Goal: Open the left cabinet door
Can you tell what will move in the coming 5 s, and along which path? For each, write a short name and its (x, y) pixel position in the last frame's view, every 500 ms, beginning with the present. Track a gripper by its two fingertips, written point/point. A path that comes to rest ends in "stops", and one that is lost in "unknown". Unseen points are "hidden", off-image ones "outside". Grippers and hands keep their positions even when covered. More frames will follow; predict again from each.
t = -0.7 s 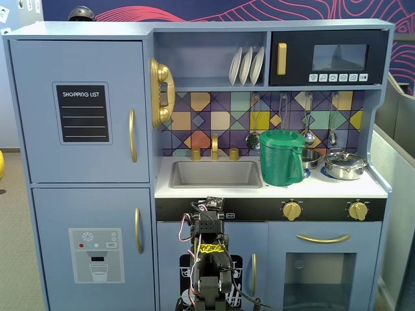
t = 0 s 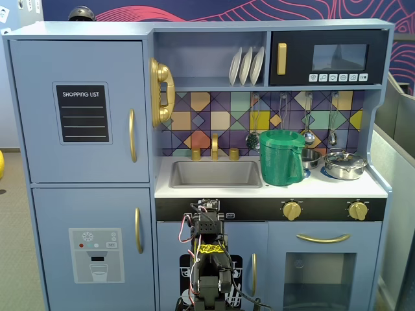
gripper: (216, 272)/(216, 272) (203, 229)/(202, 230) (177, 180)/(175, 181) (154, 160)/(151, 161) (138, 142)/(135, 144) (138, 146)/(132, 149) (134, 146)/(128, 149) (121, 158)/(116, 162) (122, 161)/(117, 166) (117, 162)/(112, 167) (158, 157)/(154, 160)

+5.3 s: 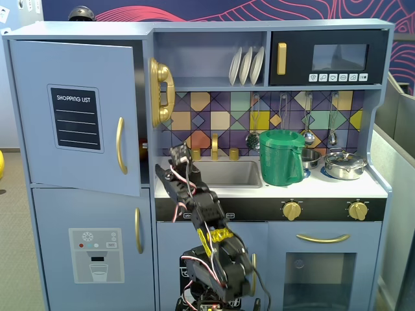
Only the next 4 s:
blue cabinet door with shopping list: (80, 117) (71, 120) (62, 123) (54, 126) (48, 128) stops
gripper: (168, 164)/(164, 165) (163, 167)/(159, 168) (123, 160)/(120, 163) (82, 169)/(79, 173) (116, 159)/(113, 162) (209, 219)/(205, 219) (213, 264)/(210, 264) (217, 272)/(214, 272) (217, 272)/(217, 271)

